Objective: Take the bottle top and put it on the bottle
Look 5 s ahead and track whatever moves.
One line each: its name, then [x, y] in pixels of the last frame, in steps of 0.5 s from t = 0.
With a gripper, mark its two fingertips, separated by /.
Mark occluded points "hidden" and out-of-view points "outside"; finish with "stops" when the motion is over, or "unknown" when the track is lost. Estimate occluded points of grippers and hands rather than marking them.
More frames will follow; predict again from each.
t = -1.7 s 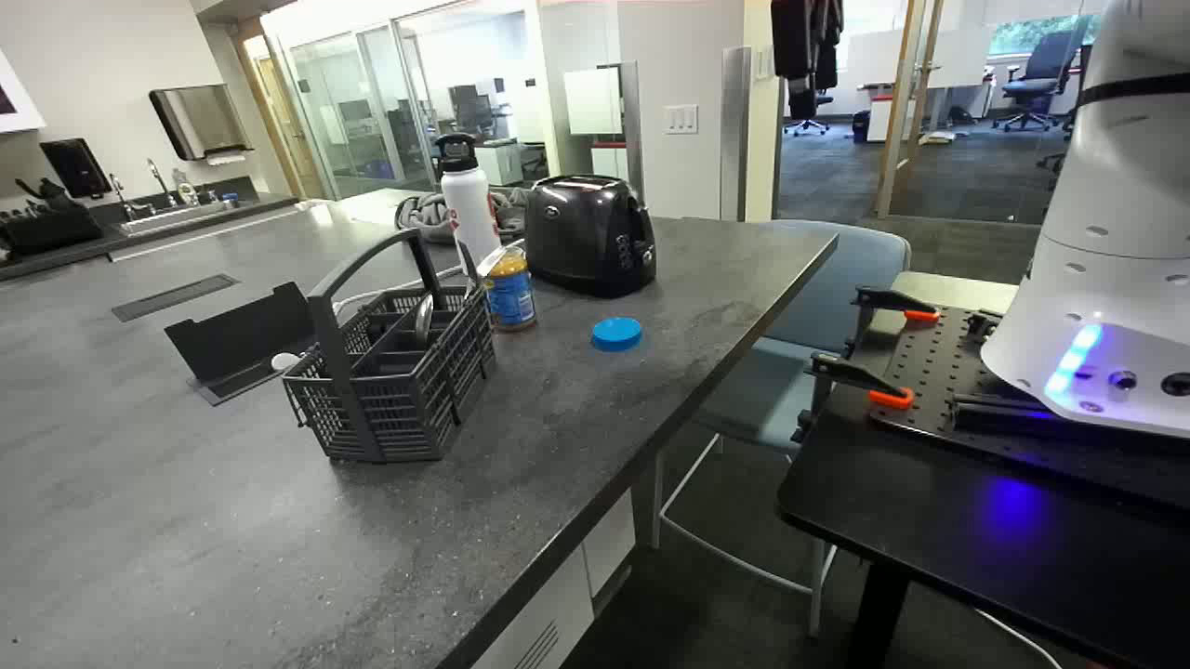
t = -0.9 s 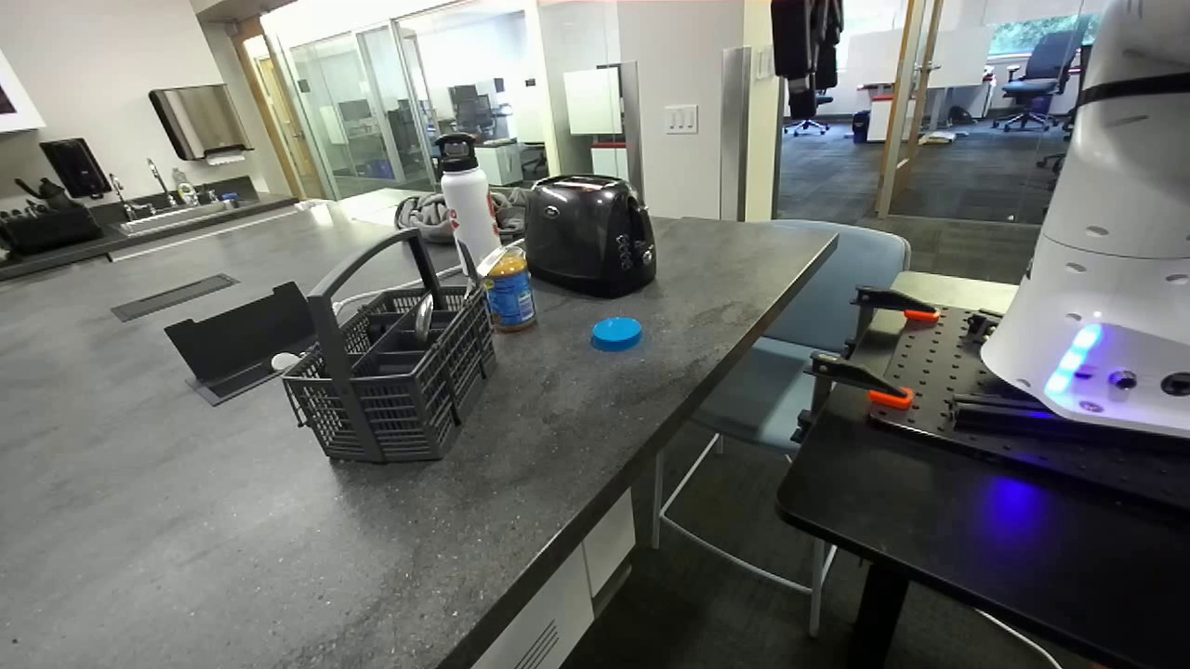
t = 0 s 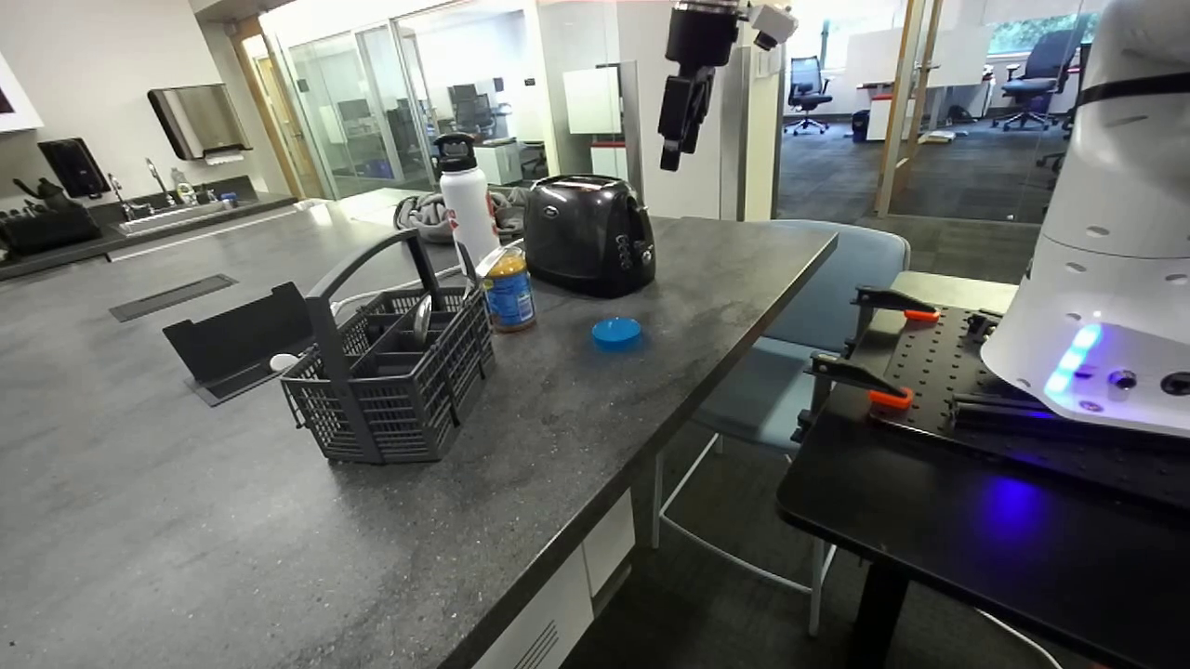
blue jar lid: [617, 333] [617, 333] [617, 333] [617, 333] [617, 333] [617, 333] [617, 333] [617, 332] [614, 331] [611, 330] [606, 301]
gripper: [684, 151]/[669, 167] [683, 158]/[667, 175] [678, 189]/[652, 200] [663, 235]/[634, 250] [660, 266]/[630, 286] [650, 282]/[623, 305] [639, 298]/[615, 323] [631, 304]/[608, 331] [626, 313]/[603, 340] [620, 321]/[601, 343] [597, 283]/[574, 303]

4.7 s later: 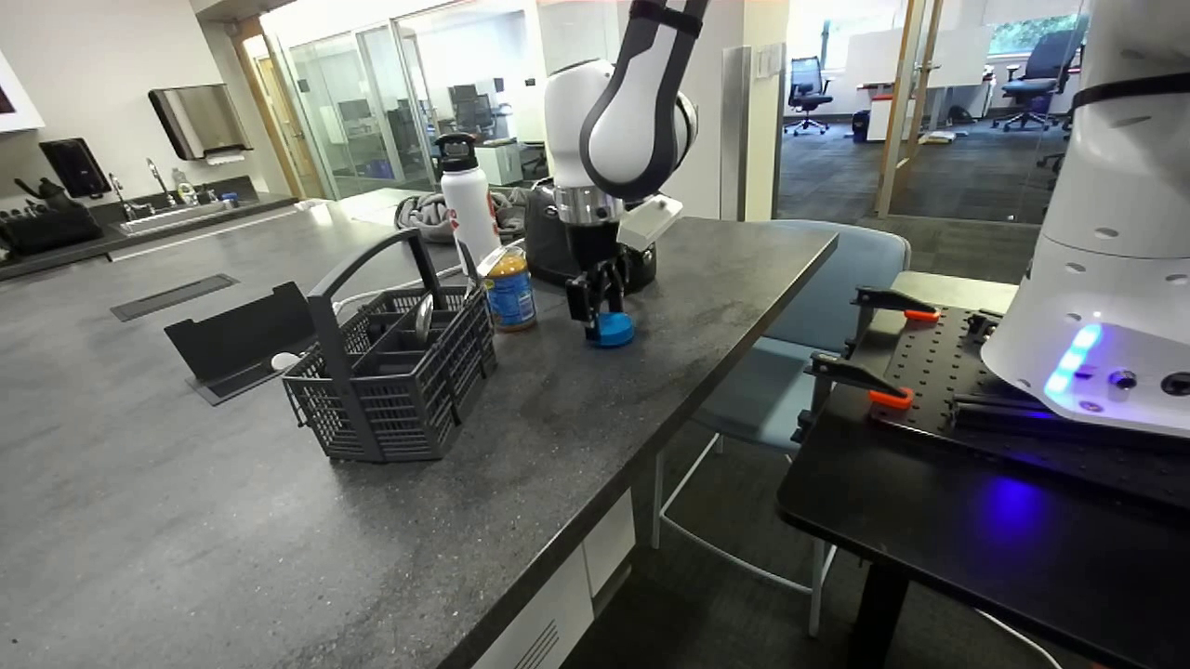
blue jar lid: [610, 329] [602, 276] [594, 222] [581, 197] [562, 194] [539, 210] [512, 226] [505, 236] stops
gripper: [615, 315]/[595, 338] [589, 242]/[565, 260] [598, 190]/[573, 202] [596, 194]/[571, 207] [571, 186]/[545, 199] [547, 204]/[521, 217] [522, 218]/[494, 231] [508, 235]/[481, 249] stops

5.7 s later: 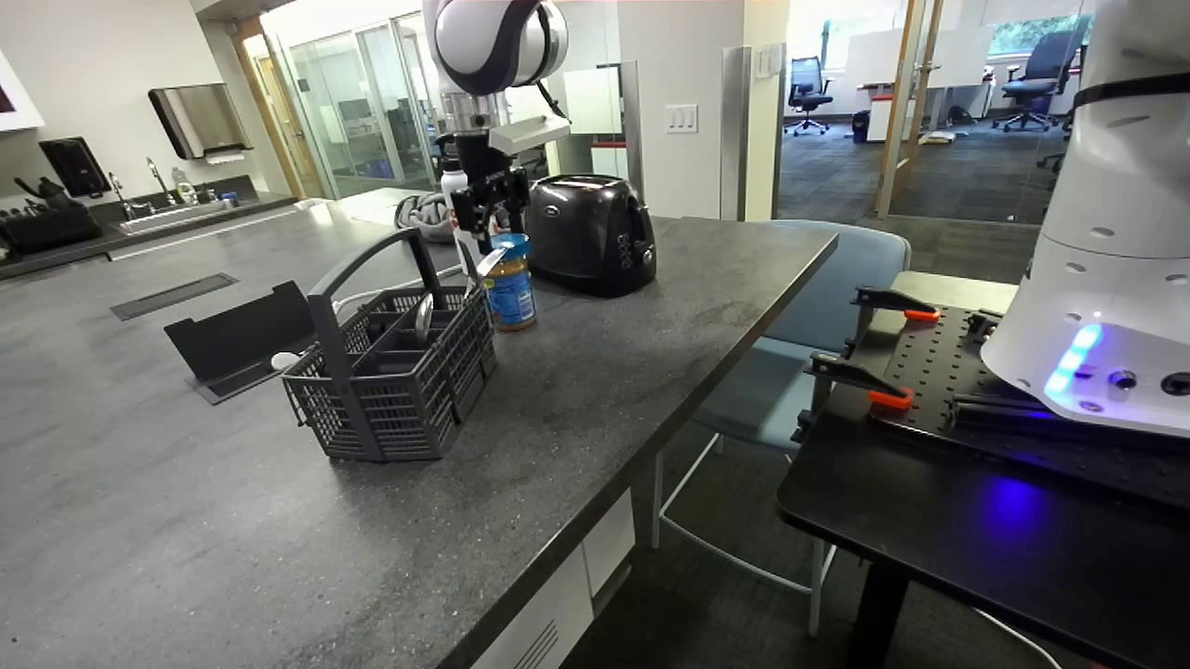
gripper: [516, 238]/[489, 254] [515, 238]/[488, 254] [514, 240]/[486, 256] [516, 236]/[483, 255] [506, 227]/[471, 245] [487, 206]/[470, 213] [505, 212]/[505, 213] [514, 228]/[514, 228] [506, 237]/[506, 237] [498, 242]/[498, 242] [501, 249]/[501, 249]

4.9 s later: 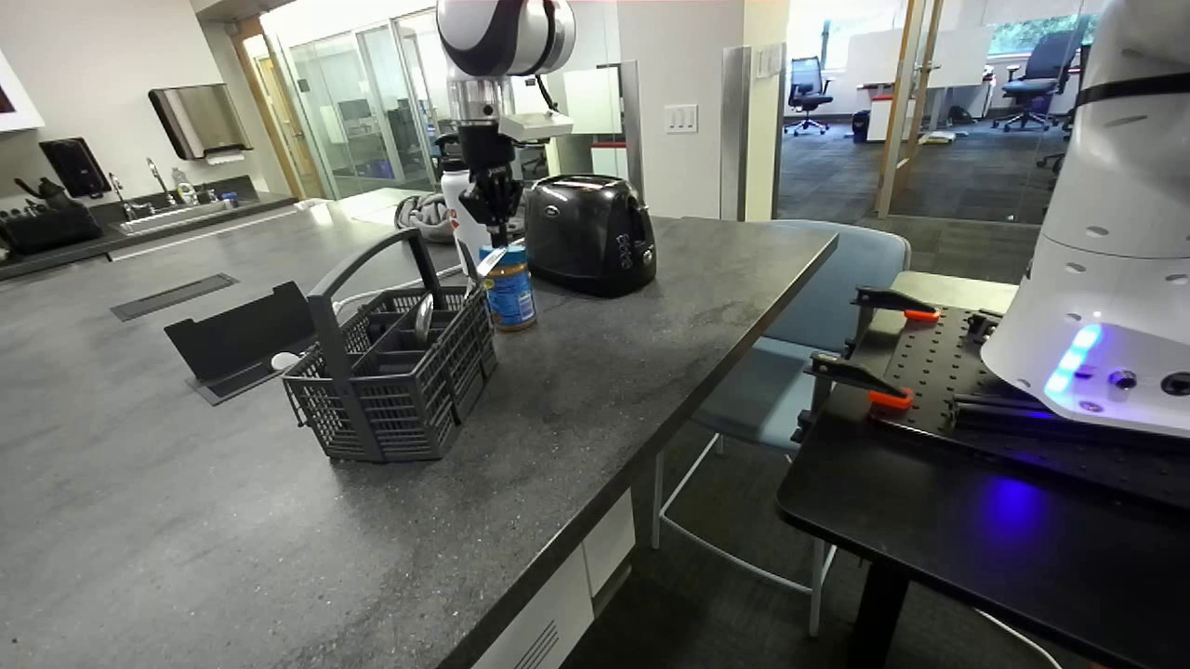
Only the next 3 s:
gripper: [501, 248]/[501, 248] [498, 248]/[498, 248] [487, 246]/[487, 246] [491, 250]/[491, 250] [490, 250]/[490, 250] [483, 251]/[483, 251] [473, 228]/[472, 228]

